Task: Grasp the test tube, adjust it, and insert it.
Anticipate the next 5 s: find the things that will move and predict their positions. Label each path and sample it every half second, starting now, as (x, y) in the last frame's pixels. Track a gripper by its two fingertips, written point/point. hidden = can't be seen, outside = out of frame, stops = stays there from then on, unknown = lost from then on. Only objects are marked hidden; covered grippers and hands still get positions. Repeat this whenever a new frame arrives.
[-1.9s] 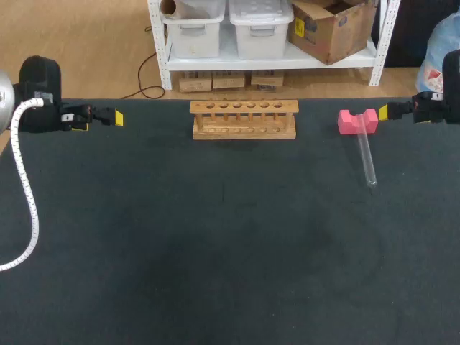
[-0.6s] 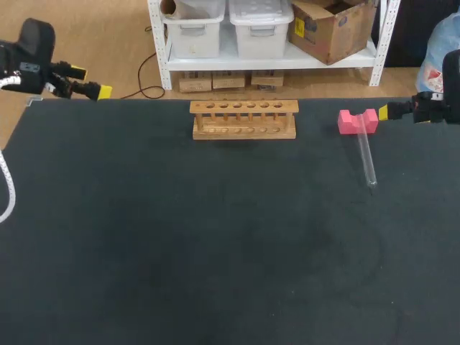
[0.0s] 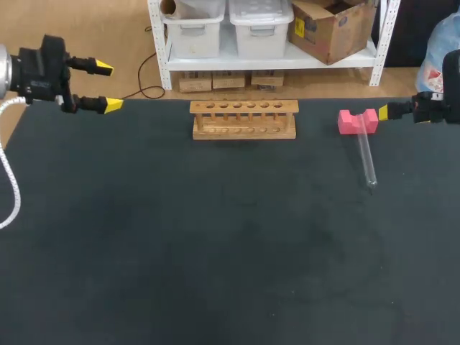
robot's left gripper: (112, 72)/(120, 102) (136, 73)/(142, 102) (144, 80)/(149, 107) stops
robot's right gripper: (382, 115)/(415, 117) (382, 115)/(415, 117) (382, 115)/(415, 117) (382, 115)/(415, 117) (370, 109)/(405, 105) (368, 110)/(406, 107) (360, 118)/(402, 113) (351, 124)/(393, 122) (349, 135)/(390, 134) (349, 141)/(390, 140) (349, 143)/(389, 140)

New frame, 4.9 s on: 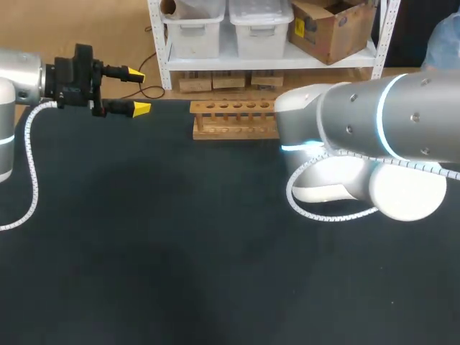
clear glass test tube: hidden hidden hidden hidden hidden hidden (367, 150) (353, 145) (336, 139) (316, 133) (295, 129)
robot's right gripper: (349, 142)/(389, 139) (350, 147)/(389, 142) (354, 150)/(380, 147) (354, 150)/(381, 149) (355, 149)/(377, 148) (361, 149)/(372, 148) (364, 148)/(372, 148) (365, 143)/(374, 144) (343, 136)/(352, 137) (307, 130)/(316, 131) (287, 126)/(297, 126)

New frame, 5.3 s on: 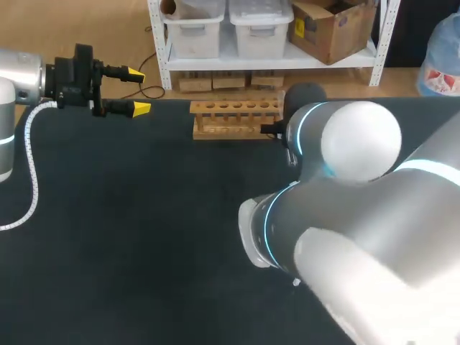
clear glass test tube: (287, 129) (283, 129) (279, 128) (277, 131) (274, 136) (277, 129) (275, 124) (273, 122) (274, 120) (278, 107) (284, 87)
robot's right gripper: (281, 126)/(291, 127) (278, 127)/(288, 127) (274, 125)/(283, 125) (273, 128)/(282, 128) (270, 133)/(279, 134) (273, 127)/(282, 127) (270, 122)/(278, 122) (269, 123)/(278, 123) (270, 123)/(278, 123) (275, 106)/(284, 107) (280, 83)/(290, 83)

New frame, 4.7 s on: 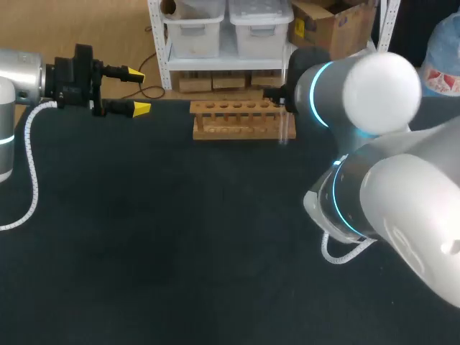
clear glass test tube: (284, 96) (283, 82) (284, 64) (279, 52) (273, 57) (272, 60) (273, 64) (274, 67) (275, 70) (274, 74) (272, 76)
robot's right gripper: (280, 93)/(289, 94) (277, 78)/(286, 78) (278, 58)/(287, 58) (272, 46)/(280, 48) (266, 53)/(275, 54) (267, 56)/(275, 56) (267, 64)/(275, 64) (266, 66)/(274, 66) (267, 73)/(275, 73) (266, 74)/(274, 73) (263, 79)/(272, 78)

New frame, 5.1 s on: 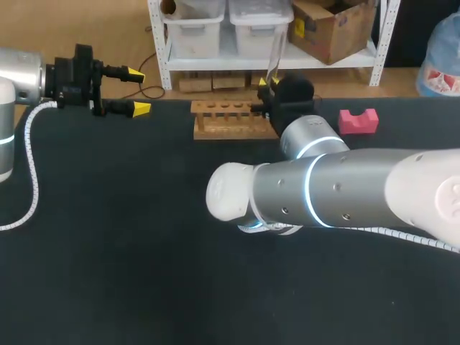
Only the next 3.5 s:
clear glass test tube: (272, 77) (270, 83) (269, 86) (268, 91) stops
robot's right gripper: (263, 80)/(271, 80) (262, 86)/(270, 86) (261, 89)/(269, 89) (261, 88)/(269, 88) (259, 86)/(271, 84) (261, 83)/(269, 82) (260, 86)/(269, 85) (256, 86)/(272, 84)

